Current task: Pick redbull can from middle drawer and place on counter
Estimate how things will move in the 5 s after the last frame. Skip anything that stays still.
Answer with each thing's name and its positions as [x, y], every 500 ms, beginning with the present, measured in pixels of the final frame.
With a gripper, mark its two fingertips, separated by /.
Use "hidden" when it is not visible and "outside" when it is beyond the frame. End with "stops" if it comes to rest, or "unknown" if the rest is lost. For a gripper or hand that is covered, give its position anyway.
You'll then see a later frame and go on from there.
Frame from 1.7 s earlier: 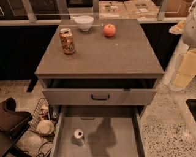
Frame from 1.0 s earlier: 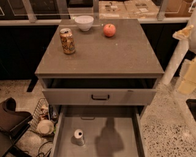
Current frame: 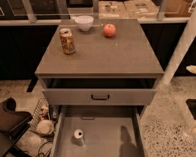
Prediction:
robot gripper: [187, 68]/[192, 131] [187, 82]/[187, 147] [182, 93]/[179, 154] [175, 104]/[169, 156] [166, 111]/[158, 156] [158, 116]/[152, 156] [155, 117]/[149, 156] [151, 119]/[143, 156] [142, 123]/[132, 156] [133, 122]/[123, 156] [122, 122]/[113, 156]

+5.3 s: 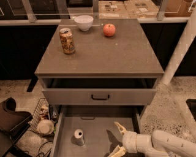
slim silver Red Bull can: [80, 137] [80, 137] [80, 137] [80, 137] [80, 137] [80, 137] [80, 137] [80, 137] [80, 137] [76, 139] [74, 140]
robot gripper: [115, 122]/[107, 156] [106, 121]/[100, 156] [102, 121]/[96, 156] [98, 119]/[93, 156] [94, 118]/[89, 154] [89, 118]/[85, 153] [84, 119]/[81, 155] [82, 123]/[79, 153] [76, 130]/[74, 147] [72, 132]/[70, 145] [70, 134]/[69, 145]

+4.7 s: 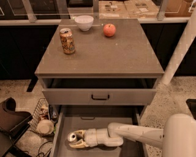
slim silver Red Bull can: [74, 140] [74, 140] [74, 140] [73, 138] [72, 137] [72, 129] [72, 121] [70, 113] [71, 108] [75, 99] [84, 86]
robot gripper: [70, 133]/[69, 145] [70, 134]/[69, 145] [69, 133]/[68, 145] [68, 131]/[66, 144] [67, 129]/[65, 142] [67, 120]/[65, 134] [66, 111]/[64, 127] [66, 103]/[62, 119] [66, 97]/[61, 113] [71, 88]/[65, 104] [82, 74]/[74, 88]

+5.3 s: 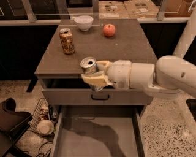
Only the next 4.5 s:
slim silver Red Bull can: [92, 74] [98, 58] [102, 43] [104, 41] [107, 41] [109, 42] [112, 44] [111, 44] [110, 44] [110, 44]
robot gripper: [91, 63]/[81, 76] [99, 47]/[88, 58] [103, 32]/[92, 43] [105, 31]/[95, 40] [108, 32]/[99, 40] [111, 34]/[102, 41] [114, 35]/[104, 42] [114, 35]/[104, 42] [113, 35]/[102, 42] [111, 35]/[101, 42]

